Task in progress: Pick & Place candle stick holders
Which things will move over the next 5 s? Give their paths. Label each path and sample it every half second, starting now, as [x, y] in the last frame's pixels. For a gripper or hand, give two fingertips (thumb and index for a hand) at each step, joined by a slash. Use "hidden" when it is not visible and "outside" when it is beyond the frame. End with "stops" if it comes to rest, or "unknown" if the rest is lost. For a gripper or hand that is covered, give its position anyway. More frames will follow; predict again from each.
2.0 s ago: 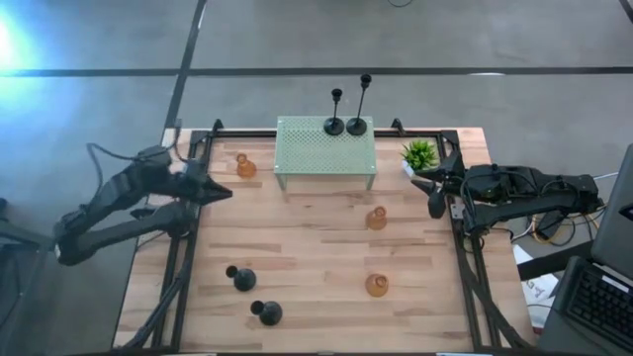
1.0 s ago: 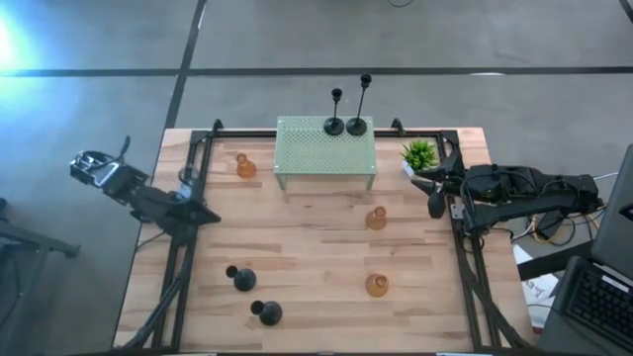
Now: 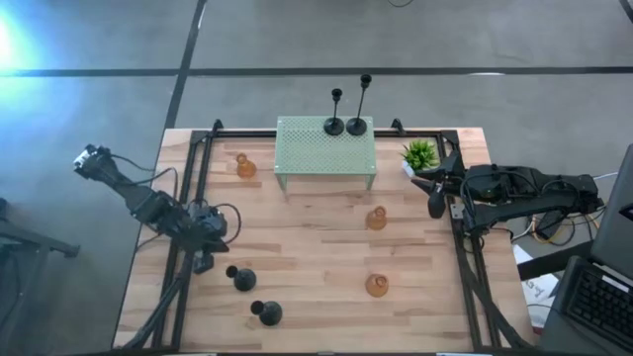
short black candlestick holder: [241, 278] [241, 278] [241, 278] [241, 278] [241, 278] [241, 278] [241, 278] [244, 272] [265, 245] [285, 207] [301, 169]
robot's left gripper: [229, 250]/[229, 250] [228, 258]/[228, 258] [231, 260]/[230, 260] [235, 256]/[229, 267] [244, 266]/[237, 278] [247, 273]/[239, 285] [249, 276]/[244, 284] [251, 274]/[250, 275] [267, 241]/[267, 242] [283, 194]/[284, 195] [299, 157]/[299, 158]

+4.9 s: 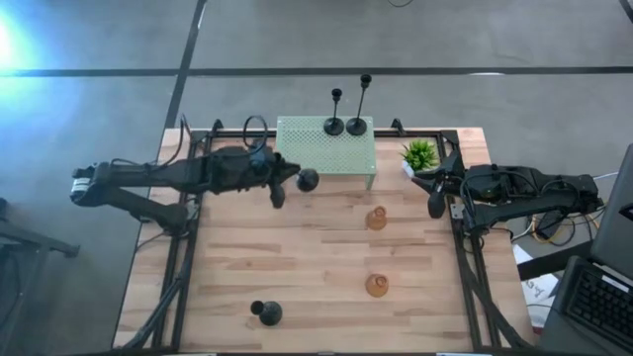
short black candlestick holder: [301, 175] [301, 146] [302, 127] [305, 115] [306, 115] [304, 111] [302, 108] [309, 112] stops
robot's left gripper: [298, 164]/[298, 165] [299, 132]/[300, 133] [302, 115]/[303, 116] [305, 109]/[306, 110] [308, 110]/[309, 111] [306, 107]/[306, 108] [301, 103]/[302, 103] [308, 107]/[308, 108] [310, 107]/[311, 108] stops

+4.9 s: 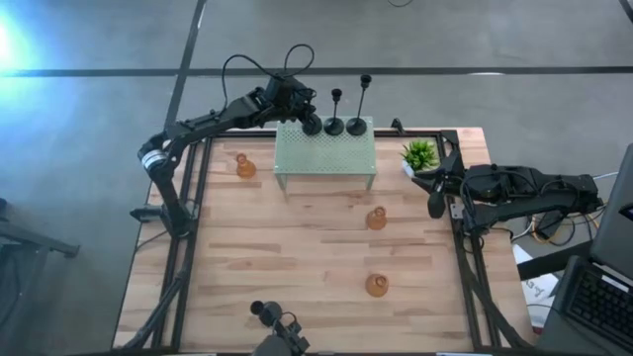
robot's left gripper: [313, 107]/[314, 108] [314, 108]/[316, 110] [312, 110]/[315, 113] [308, 109]/[315, 115] [286, 114]/[291, 124] [253, 147]/[254, 157] [231, 210]/[230, 221] [260, 248]/[256, 259] [264, 260]/[259, 271] [266, 284]/[260, 295] [270, 301]/[262, 311]

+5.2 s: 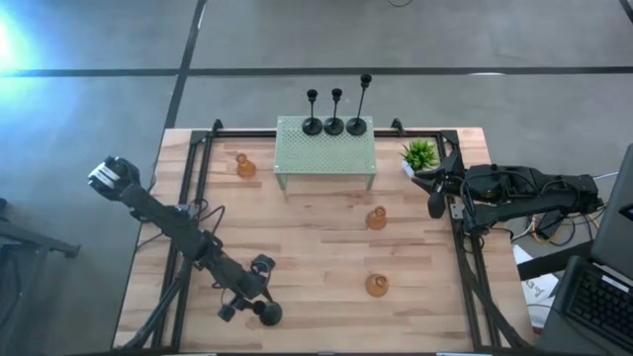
tall black candlestick holder: [267, 311] [269, 311] [270, 310] [272, 310] [284, 297] [303, 270] [318, 233] [315, 197] [298, 159] [287, 131] [286, 121]
passerby's hand: outside outside outside outside outside outside outside [33, 283]/[41, 291] [113, 130]/[113, 142] [201, 98]/[200, 109] [275, 56]/[278, 63]
robot's left gripper: [273, 305]/[266, 315] [271, 313]/[264, 321] [273, 313]/[272, 314] [278, 308]/[277, 309] [289, 292]/[289, 293] [307, 262]/[306, 263] [320, 222]/[320, 223] [315, 184]/[315, 185] [294, 144]/[295, 145] [282, 113]/[283, 114] [288, 103]/[288, 104]

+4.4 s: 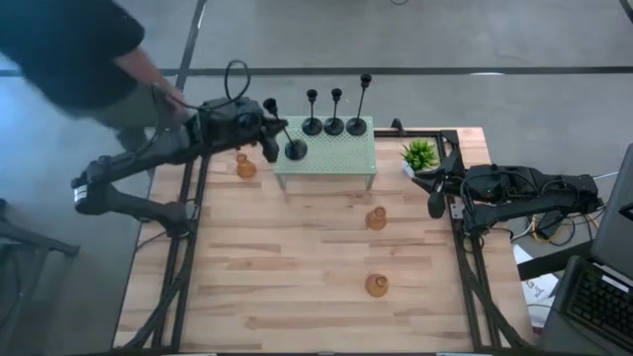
tall black candlestick holder: [287, 133] [286, 123] [286, 113] [287, 108] [289, 108] stops
passerby's hand: [186, 107]/[185, 119] [260, 65]/[262, 73] [334, 23]/[340, 26] outside outside outside outside outside outside outside outside
robot's left gripper: [284, 120]/[285, 121] [287, 105]/[287, 106] [283, 97]/[284, 97] [287, 98]/[288, 99] [290, 96]/[291, 97] [291, 95]/[292, 96] [292, 95]/[293, 96] [296, 96]/[297, 97] [295, 96]/[296, 97] [294, 97]/[296, 100] [290, 95]/[295, 100]

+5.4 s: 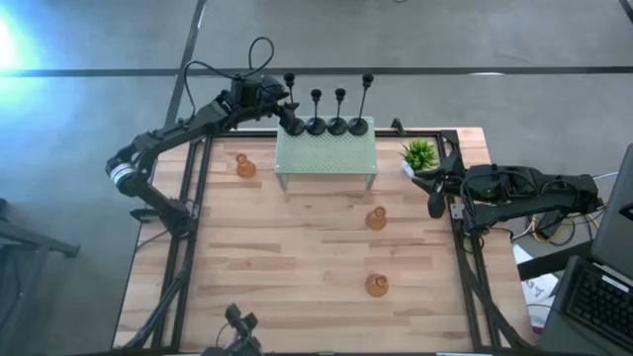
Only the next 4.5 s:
robot's left gripper: [288, 93]/[297, 102] [282, 100]/[291, 111] [258, 113]/[268, 124] [233, 145]/[243, 154] [228, 175]/[241, 180] [234, 172]/[246, 176] [236, 171]/[246, 175] [233, 169]/[244, 172] [236, 161]/[251, 166] [239, 157]/[254, 161]

